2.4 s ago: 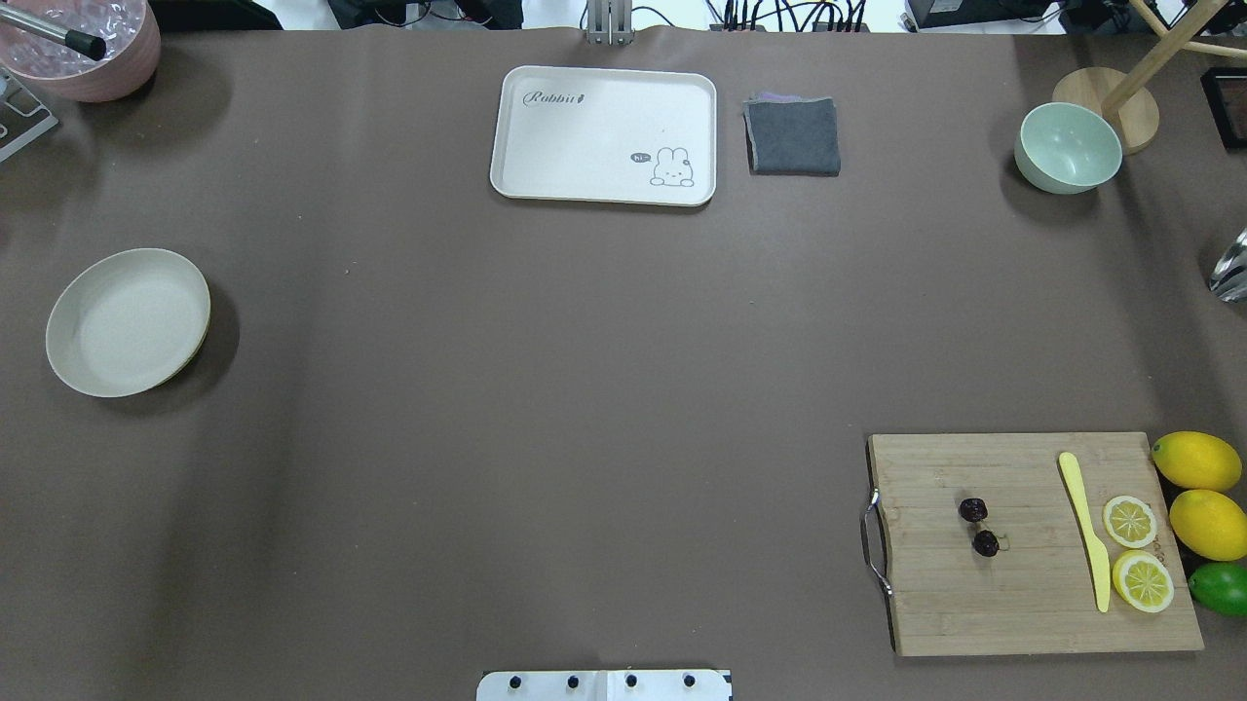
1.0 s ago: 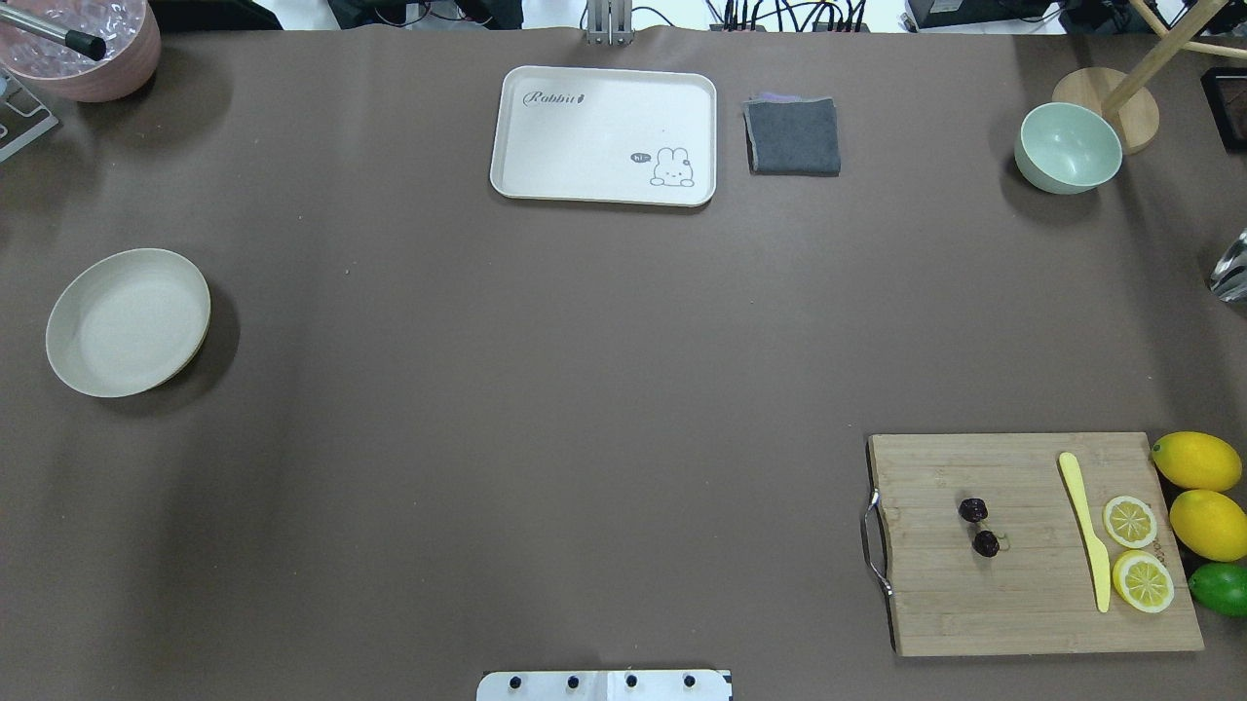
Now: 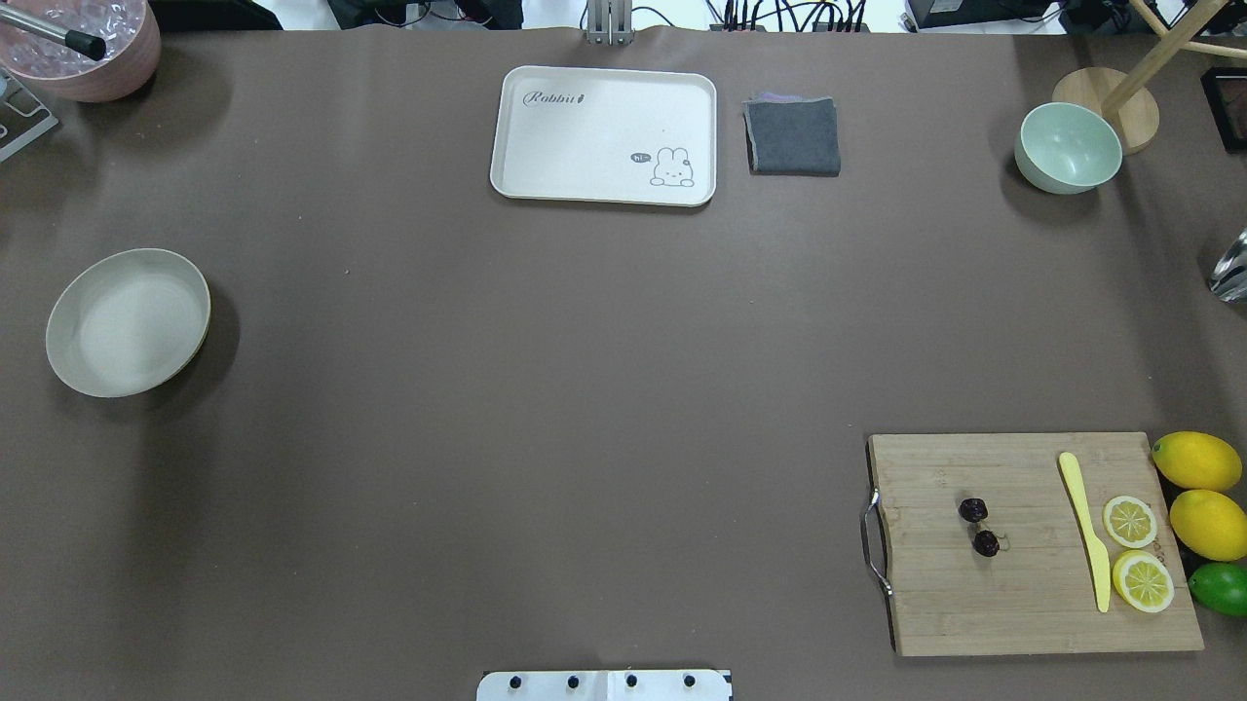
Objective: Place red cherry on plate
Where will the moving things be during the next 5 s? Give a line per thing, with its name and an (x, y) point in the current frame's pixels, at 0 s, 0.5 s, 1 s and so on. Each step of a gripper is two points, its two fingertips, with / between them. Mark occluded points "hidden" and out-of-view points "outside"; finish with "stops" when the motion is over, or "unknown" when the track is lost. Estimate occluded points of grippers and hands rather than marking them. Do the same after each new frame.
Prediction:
round cream plate: (127, 321) (127, 321) (127, 321) (127, 321) (127, 321) (130, 329) (131, 342) (194, 277) (301, 253) (483, 300) (583, 346)
robot's left gripper: outside outside/(36, 301) (24, 300)/(66, 316) (26, 308)/(66, 326) (43, 311)/(78, 328) (72, 322)/(79, 325) (82, 318)/(87, 320) (128, 280)/(131, 280) (210, 209)/(212, 209) (400, 266)/(403, 266) (527, 337)/(531, 337)

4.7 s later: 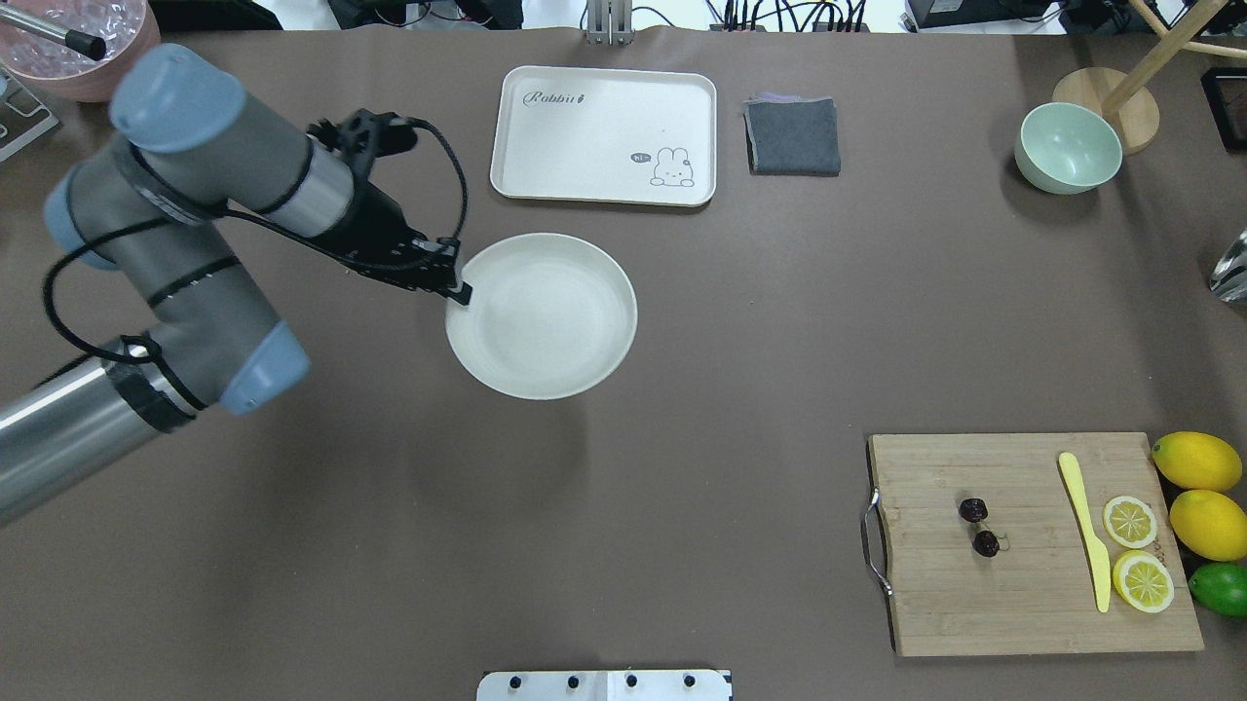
round cream plate: (542, 315) (602, 360) (606, 366) stops
robot's left gripper: (460, 295)/(464, 295) (534, 343)/(538, 343) (535, 341)/(539, 341) (540, 342)/(543, 343) (540, 341)/(547, 342) (488, 305)/(538, 313) (273, 208)/(320, 211) (26, 192)/(62, 199) outside outside outside
robot's right gripper: outside outside outside outside outside outside outside outside outside (1227, 289)/outside (1053, 379)/(1147, 366)

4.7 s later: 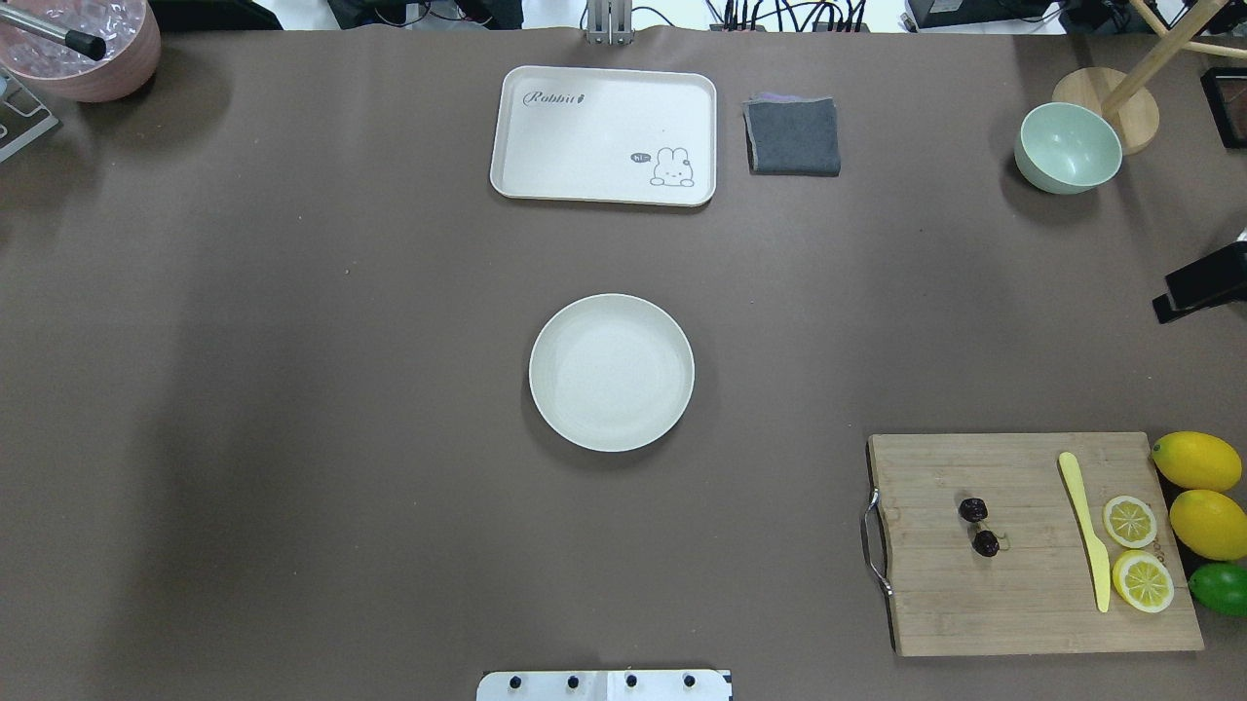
pair of dark red cherries: (980, 526) (980, 526) (980, 526) (980, 526) (980, 526) (980, 526) (980, 526) (980, 525) (987, 509) (1014, 432) (1035, 364)
robot's right gripper: (1158, 314)/outside (1024, 415)/(1116, 402) (999, 471)/(1081, 462) (989, 485)/(1070, 475) (977, 490)/(1057, 481) (961, 513)/(1039, 507) (961, 527)/(1015, 523) (978, 530)/(988, 529) (978, 517)/(988, 517) (1024, 451)/(1033, 452) (994, 315)/(1005, 316)

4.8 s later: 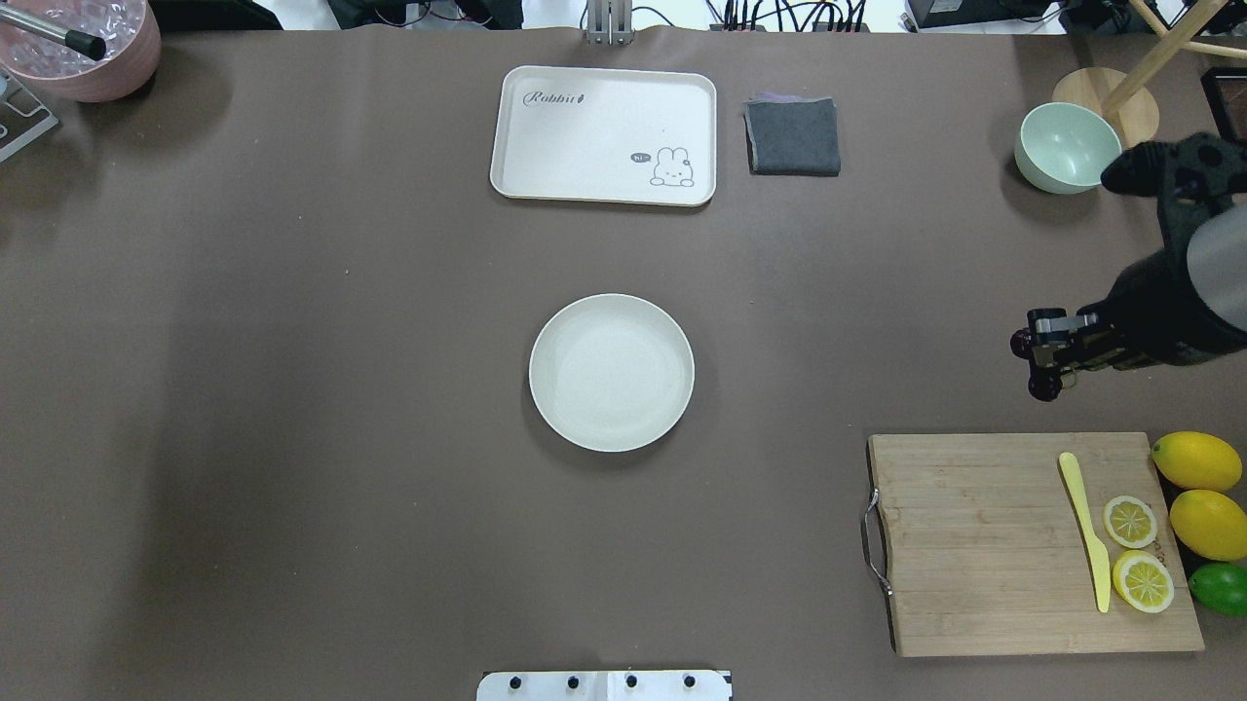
pair of dark red cherries: (1035, 364) hidden hidden hidden hidden (617, 353) (624, 378) (625, 393) (622, 387) stops
robot's right gripper: (1030, 366)/(1040, 367) (868, 263)/(879, 264) (642, 282)/(651, 281) (582, 300)/(589, 299) (604, 333)/(611, 332) (618, 355)/(625, 354) (624, 387)/(631, 386) (624, 395)/(631, 394) (621, 390)/(627, 389) (598, 374)/(641, 368) (625, 315)/(711, 307)

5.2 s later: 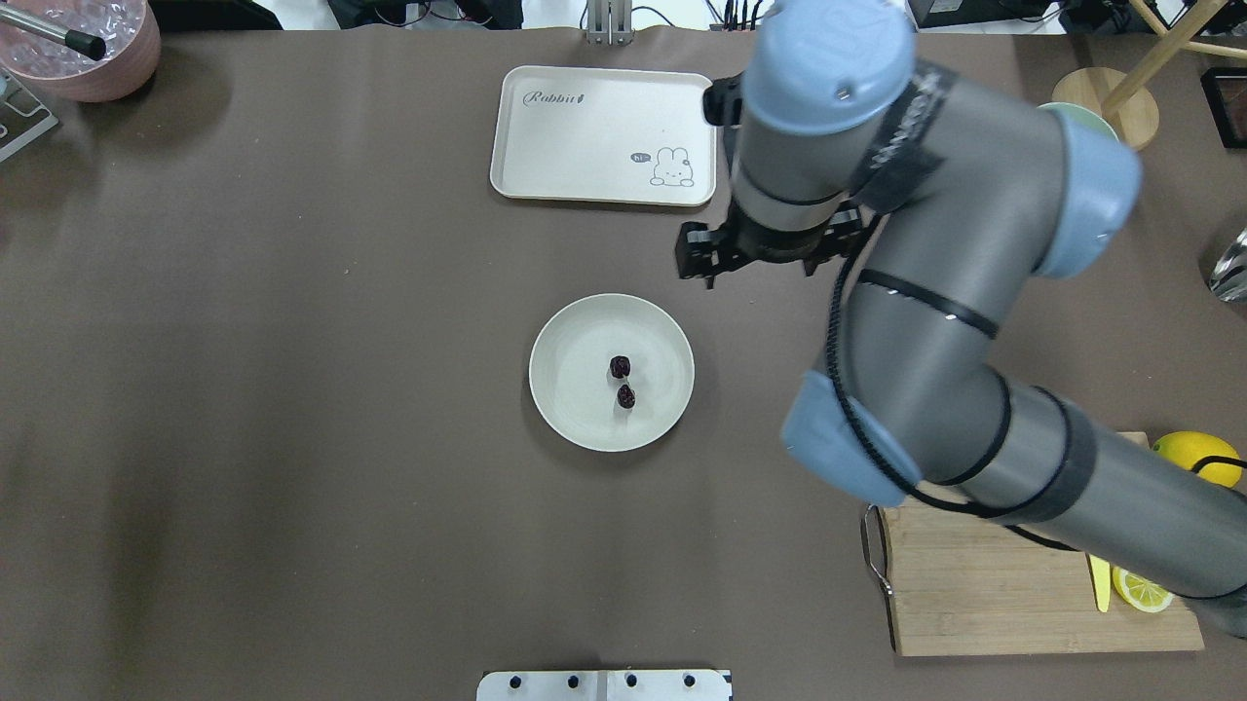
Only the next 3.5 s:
robot's right gripper: (719, 277)/(810, 264) (1025, 208)/(1117, 184) (1172, 187)/outside outside outside outside outside outside

